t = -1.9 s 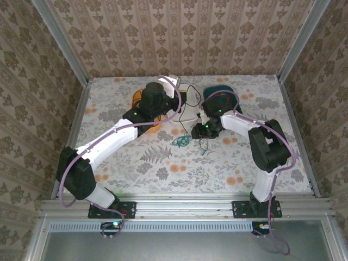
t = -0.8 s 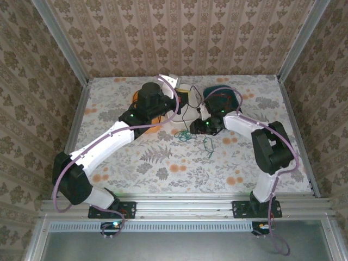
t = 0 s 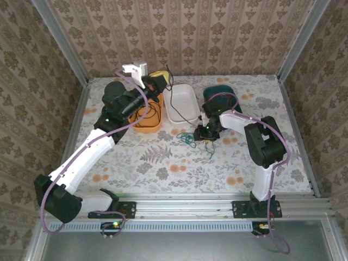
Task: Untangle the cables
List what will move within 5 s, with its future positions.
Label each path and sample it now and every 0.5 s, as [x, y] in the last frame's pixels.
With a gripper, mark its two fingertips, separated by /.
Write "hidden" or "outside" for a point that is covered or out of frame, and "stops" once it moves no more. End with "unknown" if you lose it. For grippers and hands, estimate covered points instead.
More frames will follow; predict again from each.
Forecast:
black cable: [157, 105] [147, 105] [147, 107] [146, 109] stops
short green cable: [210, 149] [212, 150] [212, 150] [212, 150] [212, 150] [212, 148] [207, 139] [202, 130] [197, 112] [191, 96] [188, 97]
robot's left gripper: [167, 73]/[167, 73] [142, 75]/[142, 75] [140, 94]/[140, 94] [153, 92]/[170, 96] [185, 119]/[197, 129] [190, 120]/[202, 130] [193, 110]/[204, 117] [199, 115]/[204, 117] [192, 114]/[193, 114] [177, 92]/[178, 92] [174, 96]/[183, 95]
robot's right gripper: [197, 140]/[205, 140] [201, 133]/[209, 133] [203, 127]/[211, 127] [208, 131]/[217, 131] [213, 146]/[221, 146] [217, 150]/[217, 150] [210, 133]/[211, 133] [205, 123]/[205, 123] [210, 121]/[210, 121] [211, 120]/[219, 122] [206, 127]/[215, 128]

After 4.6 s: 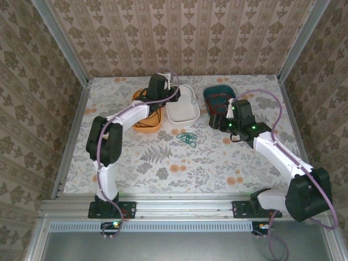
short green cable: [190, 93] [188, 98] [186, 104] [183, 109] [184, 110] stops
short green cable: [188, 140] [188, 140] [188, 140] [188, 140] [192, 132] [195, 125] [200, 123] [205, 122] [211, 130] [214, 134] [216, 132]
long green cable: [187, 139] [187, 139] [187, 139] [187, 139] [191, 132] [194, 124] [199, 123] [203, 123] [207, 131] [209, 133] [210, 130]
robot's left gripper: [178, 91]/[179, 91] [172, 98]/[183, 97] [170, 110]/[181, 111] [169, 113]/[181, 114] [170, 120]/[181, 121] [183, 122]/[192, 124] [188, 122]/[194, 124] [191, 127]/[192, 127] [189, 137]/[189, 137] [186, 131]/[187, 131] [189, 118]/[190, 118]
robot's right gripper: [211, 121]/[220, 122] [199, 131]/[208, 130] [192, 143]/[199, 141] [190, 141]/[195, 139] [193, 136]/[194, 136] [200, 125]/[200, 125] [200, 121]/[200, 121] [211, 119]/[211, 119] [227, 124]/[227, 124] [235, 133]/[235, 133] [235, 137]/[236, 137]

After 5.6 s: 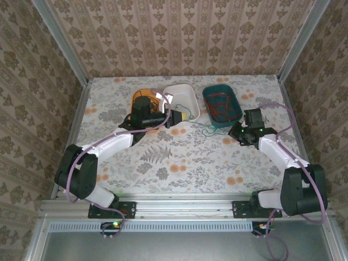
short green cable: [215, 130] [215, 130] [211, 135] [208, 137] [208, 137] [213, 135] [220, 132] [220, 129] [219, 127] [210, 121] [198, 114]
long green cable: [207, 128] [209, 127] [207, 134] [206, 136] [205, 136] [202, 130] [197, 122] [183, 117] [165, 112] [167, 113] [174, 114]
robot's left gripper: [185, 114]/[185, 114] [193, 111]/[194, 111] [195, 121]/[195, 122] [194, 125]/[194, 125] [193, 125]/[193, 125] [186, 127]/[187, 127] [165, 111]/[165, 111] [131, 95]/[131, 95] [106, 91]/[106, 91] [123, 91]/[123, 91] [166, 103]/[167, 103]
robot's right gripper: [233, 133]/[233, 133] [230, 135]/[234, 137] [223, 135]/[231, 137] [219, 138]/[227, 139] [220, 141]/[220, 141] [232, 129]/[233, 129] [248, 133]/[248, 134] [252, 135]/[253, 136] [253, 135]/[253, 136] [242, 132]/[242, 133] [216, 113]/[216, 113]

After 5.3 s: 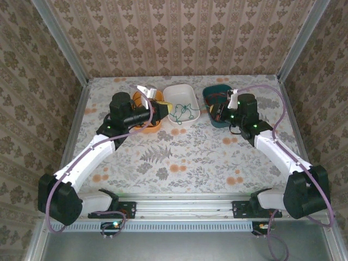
short green cable: [191, 109] [191, 107] [191, 105] [191, 103] [191, 105] [189, 99] [188, 95] [183, 97] [175, 101] [178, 99] [178, 99]
long green cable: [179, 115] [181, 125] [182, 135] [185, 140] [190, 127] [187, 138] [185, 143] stops
robot's left gripper: [171, 105]/[172, 105] [173, 109]/[173, 109] [176, 147]/[185, 152] [175, 121]/[186, 128] [162, 117]/[176, 120] [167, 115]/[174, 117] [138, 111]/[153, 109] [131, 116]/[148, 113] [131, 117]/[147, 114] [134, 118]/[150, 115] [155, 118]/[171, 122]
robot's right gripper: [211, 108]/[211, 109] [218, 94]/[218, 94] [229, 102]/[229, 102] [217, 105]/[217, 105] [218, 99]/[218, 99] [218, 98]/[218, 98] [219, 96]/[220, 96] [201, 91]/[202, 91] [192, 107]/[192, 107] [186, 107]/[192, 107] [202, 108]/[211, 109]

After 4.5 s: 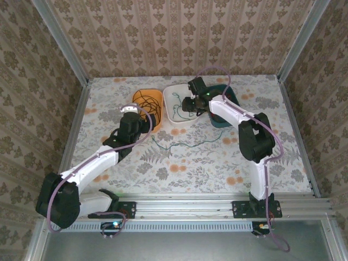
long green cable: [185, 143] [185, 143] [185, 143] [185, 142] [183, 132] [181, 102] [181, 99] [184, 97] [195, 100] [198, 103] [186, 99]
robot's left gripper: [134, 118]/[150, 115] [156, 118]/[172, 122] [190, 135]/[200, 145] [194, 142]/[198, 146] [200, 119]/[200, 119] [183, 93]/[183, 93] [185, 89]/[185, 88] [185, 88]/[185, 88] [193, 98]/[193, 98] [194, 112]/[194, 112] [186, 106]/[186, 106]
robot's right gripper: [185, 107]/[193, 107] [203, 108]/[212, 110] [231, 117]/[237, 123] [230, 117]/[236, 123] [228, 115]/[234, 121] [189, 115]/[195, 116] [179, 123]/[184, 123] [181, 125]/[181, 125] [202, 111]/[202, 111] [206, 99]/[206, 99] [205, 96]/[208, 100]

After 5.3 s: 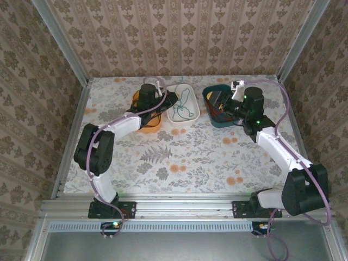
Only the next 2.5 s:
robot's left gripper: [178, 97]/[178, 97] [173, 106]/[182, 100] [149, 88]/[168, 85] [102, 112]/[123, 104] [85, 131]/[105, 124] [96, 125]/[114, 122]
robot's right gripper: [208, 96]/[213, 99] [209, 100]/[214, 103] [226, 99]/[234, 102] [237, 107]/[248, 110] [239, 116]/[259, 121] [237, 119]/[257, 121]

